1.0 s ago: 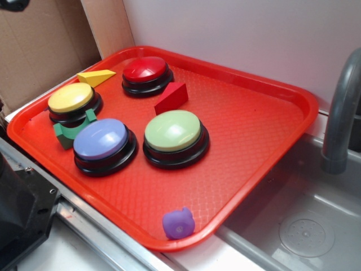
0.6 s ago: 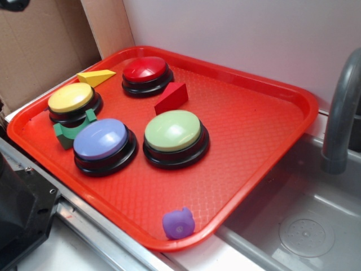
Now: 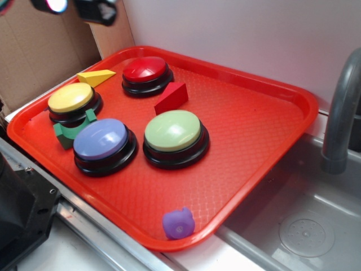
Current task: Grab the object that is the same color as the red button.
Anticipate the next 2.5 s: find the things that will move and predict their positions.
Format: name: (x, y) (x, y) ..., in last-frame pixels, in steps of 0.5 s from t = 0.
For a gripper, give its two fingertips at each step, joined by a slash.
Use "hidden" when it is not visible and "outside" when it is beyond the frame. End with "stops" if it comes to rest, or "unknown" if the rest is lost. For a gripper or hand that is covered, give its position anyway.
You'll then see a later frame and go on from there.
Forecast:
red triangular block: (171, 98) (171, 98) (171, 98) (169, 99) (167, 100) (152, 43)
black robot gripper: (51, 14)/(94, 24) (100, 51)/(146, 56) (126, 85)/(171, 87) (141, 101)/(176, 104) (147, 106)/(168, 110) (133, 48)/(161, 55)

